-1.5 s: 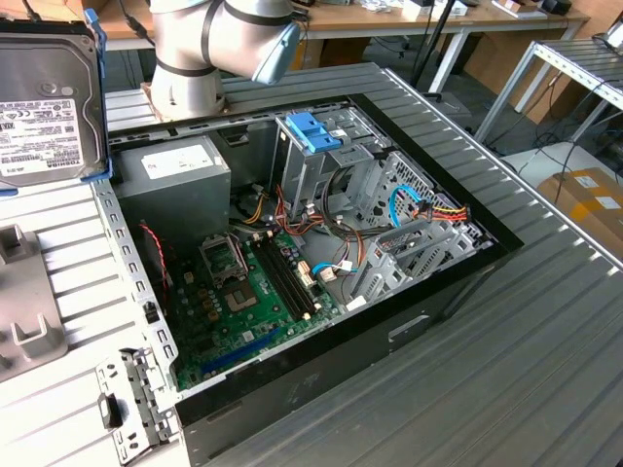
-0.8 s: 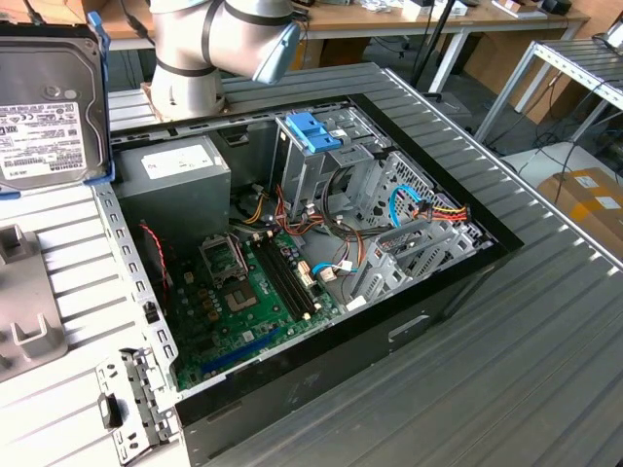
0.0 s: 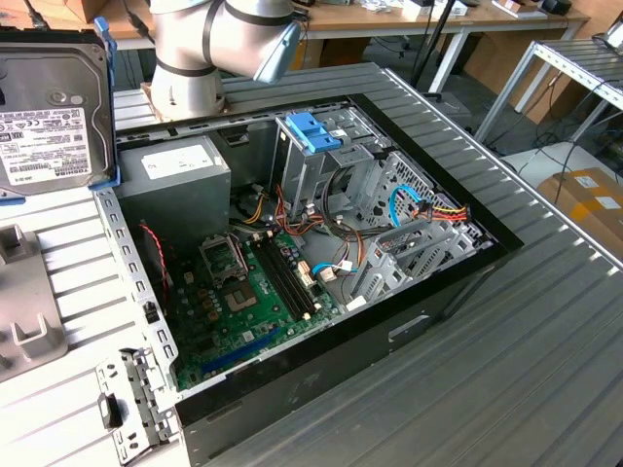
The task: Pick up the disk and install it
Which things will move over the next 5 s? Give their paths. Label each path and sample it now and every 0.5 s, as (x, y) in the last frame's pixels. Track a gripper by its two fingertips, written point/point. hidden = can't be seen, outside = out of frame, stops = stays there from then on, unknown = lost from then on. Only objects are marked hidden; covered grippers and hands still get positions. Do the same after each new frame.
hard disk in blue caddy: (30, 116) (34, 119) (37, 121) (40, 124) (45, 127) (50, 130) (54, 132) (57, 134) (59, 137) (62, 139) (64, 140)
gripper: outside outside/(0, 116) outside/(5, 119) (2, 97)/(10, 122) (8, 100)/(16, 125) (13, 103)/(21, 128) (17, 105)/(25, 130) (20, 107)/(29, 132) (23, 109)/(31, 134) (25, 111)/(34, 137) (28, 113)/(37, 139)

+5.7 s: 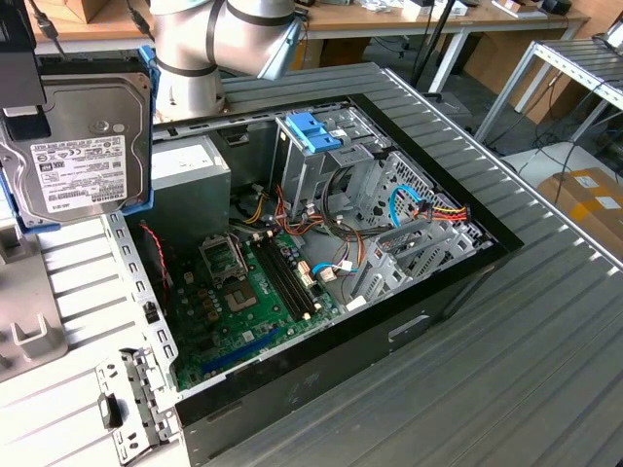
hard disk in blue caddy: (68, 143) (71, 145) (73, 147) (75, 149) (77, 151) (80, 154) (83, 157) (85, 160) (88, 162) (91, 164) (93, 166)
gripper: (32, 116)/(41, 143) (34, 119)/(43, 145) (36, 121)/(46, 148) (38, 123)/(48, 150) (40, 125)/(50, 153) (43, 128)/(53, 156) (46, 131)/(56, 159) (48, 134)/(58, 162) (51, 136)/(61, 164) (54, 138)/(64, 167) (56, 141)/(67, 169)

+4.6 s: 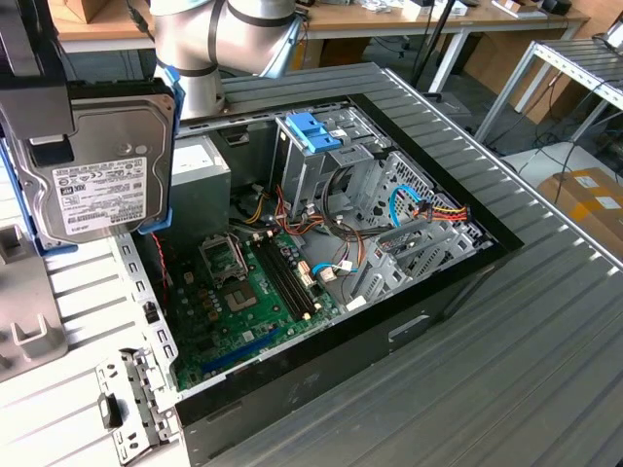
hard disk in blue caddy: (92, 164) (94, 167) (98, 169) (103, 172) (109, 174) (117, 176) (127, 179) (135, 181) (143, 184) (149, 190) (155, 196)
gripper: (54, 139)/(65, 167) (57, 141)/(67, 169) (60, 143)/(71, 172) (63, 146)/(74, 175) (71, 150)/(82, 179) (81, 152)/(93, 181) (91, 154)/(103, 183) (101, 157)/(113, 186) (109, 160)/(122, 189) (115, 165)/(128, 195) (122, 173)/(135, 204)

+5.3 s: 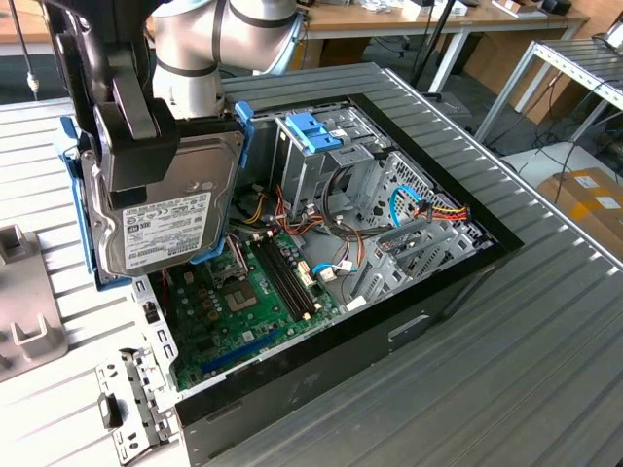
hard disk in blue caddy: (159, 199) (164, 204) (171, 208) (176, 211) (187, 213) (197, 215) (207, 218) (217, 219) (228, 221) (238, 223) (248, 224)
gripper: (124, 176)/(138, 206) (130, 180)/(144, 211) (136, 184)/(151, 216) (143, 187)/(159, 219) (153, 190)/(169, 222) (162, 192)/(178, 224) (174, 195)/(190, 226) (185, 197)/(201, 228) (196, 198)/(213, 229) (207, 199)/(225, 231) (219, 201)/(237, 232)

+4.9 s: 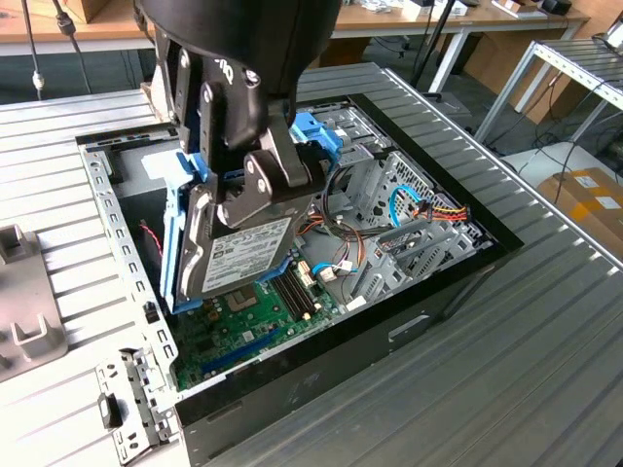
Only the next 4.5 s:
hard disk in blue caddy: (246, 225) (256, 222) (266, 219) (275, 216) (285, 212) (296, 210) (302, 211) (307, 213) (310, 214) (311, 215)
gripper: (217, 201)/(235, 232) (227, 197)/(245, 228) (230, 192)/(248, 224) (241, 190)/(260, 221) (261, 185)/(280, 215) (272, 183)/(291, 212) (275, 184)/(294, 213) (278, 186)/(298, 215) (281, 186)/(301, 215) (283, 188)/(303, 217)

